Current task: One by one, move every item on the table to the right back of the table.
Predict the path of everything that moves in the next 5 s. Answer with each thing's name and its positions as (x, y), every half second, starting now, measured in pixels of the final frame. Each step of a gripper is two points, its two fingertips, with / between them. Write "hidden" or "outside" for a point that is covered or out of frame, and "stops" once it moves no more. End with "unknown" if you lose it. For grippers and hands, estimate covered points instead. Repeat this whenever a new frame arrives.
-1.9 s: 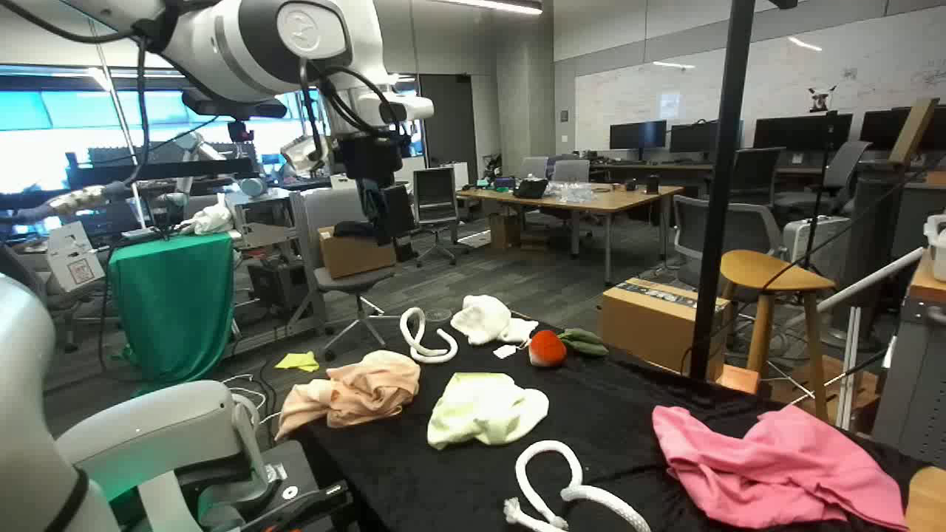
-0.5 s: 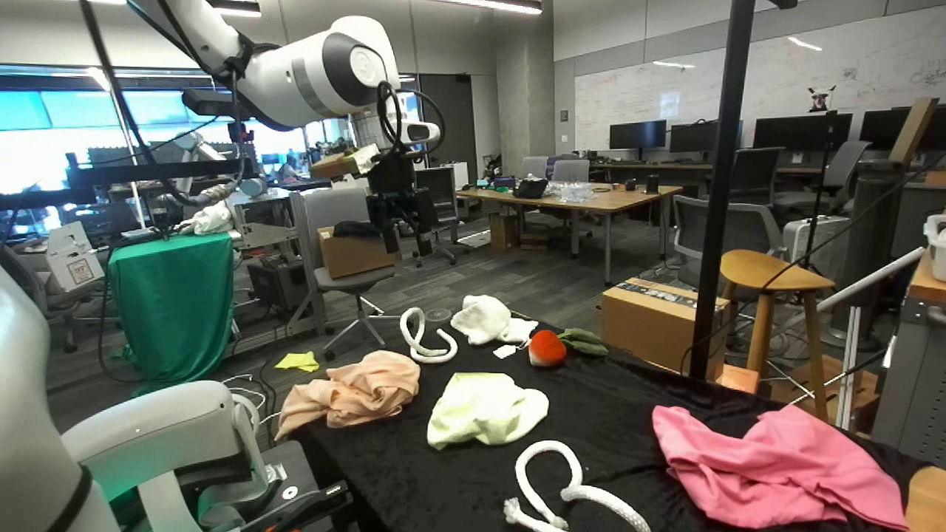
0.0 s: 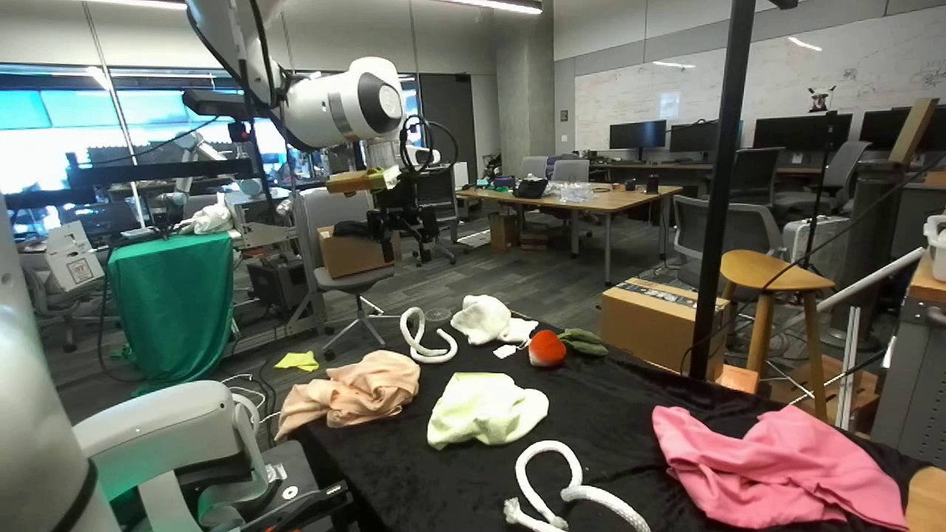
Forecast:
white rope: (427, 338) (427, 338) (427, 338) (427, 338) (427, 338) (427, 338) (430, 337) (431, 336) (434, 330) (450, 306) (490, 274)
gripper: (427, 260)/(393, 260) (422, 283)/(384, 282) (427, 302)/(389, 298) (432, 314)/(397, 310) (432, 323)/(396, 318) (438, 322)/(403, 319) (435, 324)/(411, 322) (429, 324)/(425, 324) (433, 312)/(429, 311) (455, 273)/(452, 273) (500, 229)/(496, 229)

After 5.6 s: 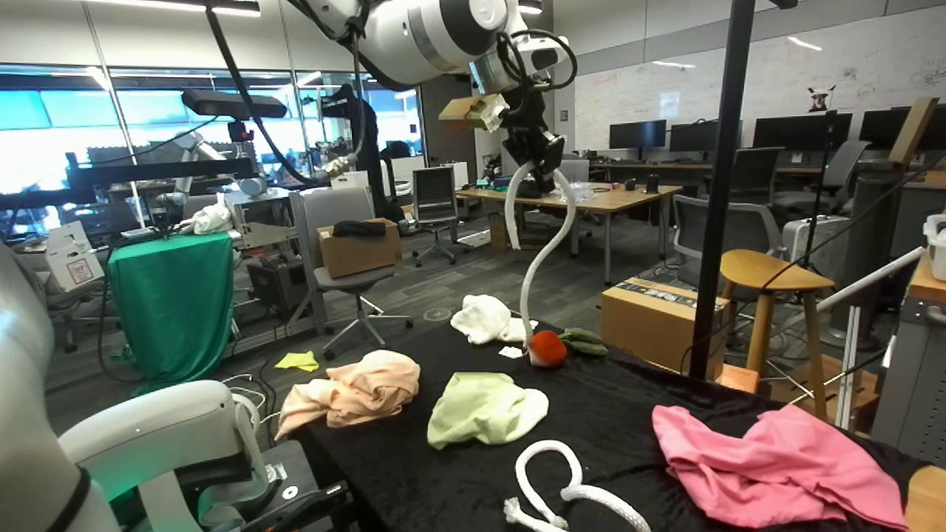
white rope: (538, 236) (611, 237) (658, 259) (666, 312) (675, 366) (669, 379) (680, 377) (705, 387) (708, 394) (693, 377) (676, 405)
gripper: (553, 189)/(549, 188) (618, 174)/(615, 173) (676, 173)/(673, 171) (697, 264)/(695, 261) (672, 354)/(671, 351) (639, 367)/(639, 364) (663, 349)/(663, 346) (701, 355)/(703, 351) (703, 366)/(711, 345) (681, 344)/(691, 314) (656, 291)/(660, 267)

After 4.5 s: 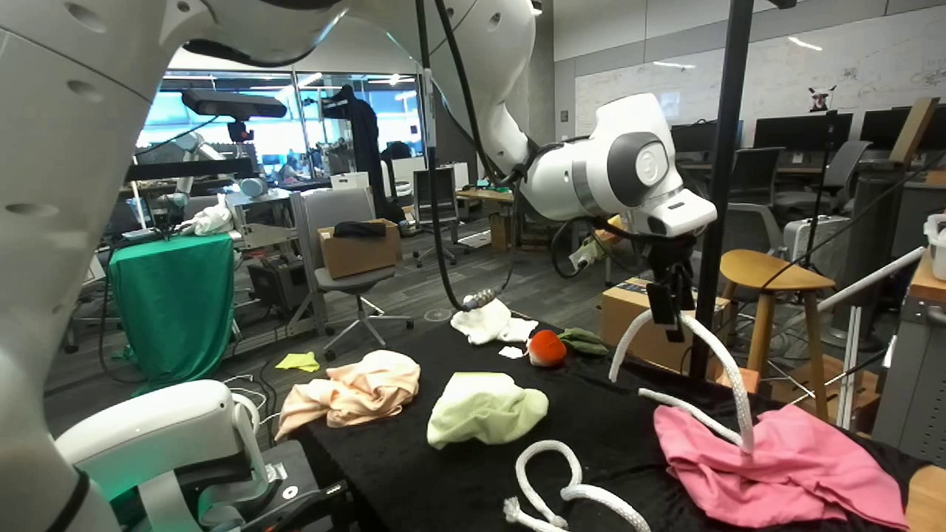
white rope: (692, 375) (675, 405) stops
gripper: (680, 340)/(689, 310) (656, 290)/(660, 265) (632, 299)/(630, 276) (560, 345)/(558, 320) (507, 400)/(515, 367) (487, 426)/(511, 385) (473, 416)/(509, 379) (459, 411)/(502, 379) (476, 425)/(522, 393) (529, 466)/(577, 432) (544, 499)/(595, 466)

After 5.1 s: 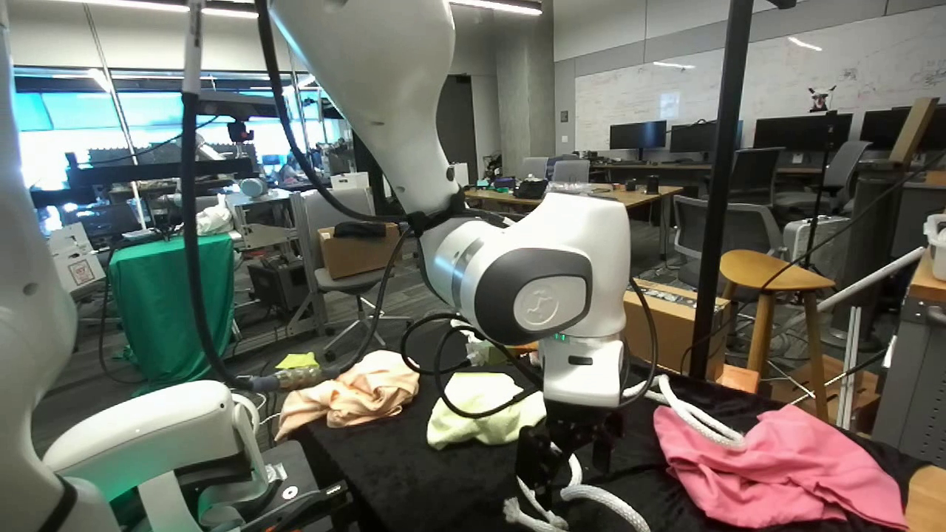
white rope with knotted ends: (566, 495) (566, 495) (566, 495) (570, 495) (582, 494) (617, 438) (658, 361) (716, 337) (717, 365) (717, 400) (715, 420)
gripper: (547, 502)/(598, 470) (573, 518)/(624, 484) (584, 529)/(624, 502) (602, 529)/(611, 522) (617, 514)/(623, 509) (639, 405)/(643, 401) (666, 306)/(670, 302) (736, 276)/(740, 271) (737, 321)/(741, 317) (738, 373)/(743, 369) (755, 431)/(760, 427)

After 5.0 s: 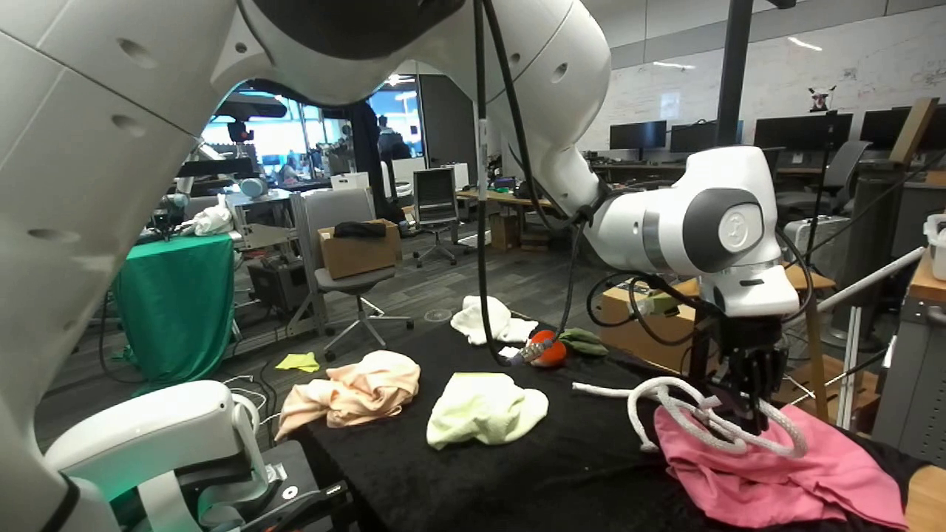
gripper: (755, 431)/(760, 427) (741, 444)/(766, 428) (691, 374)/(719, 348) (609, 291)/(617, 270) (568, 281)/(561, 264) (572, 307)/(549, 293) (570, 331)/(540, 321) (562, 343)/(531, 332) (564, 352)/(533, 341) (557, 352)/(539, 345) (551, 345)/(545, 342)

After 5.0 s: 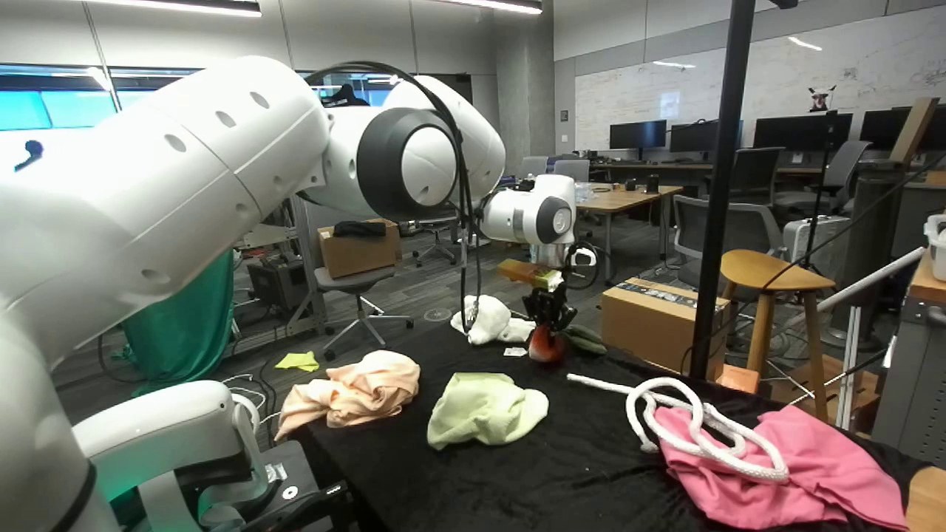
red plush vegetable with green leaves: (560, 343) (578, 332) (612, 334) (642, 359) (664, 384) (691, 395) (698, 399) (680, 411) stops
gripper: (551, 345)/(545, 342) (570, 331)/(564, 328) (604, 332)/(599, 328) (626, 356)/(622, 351) (639, 377)/(638, 371) (662, 382)/(664, 375) (663, 389)/(674, 373) (652, 387)/(673, 356) (633, 358)/(645, 330) (558, 282)/(556, 266) (518, 268)/(504, 258)

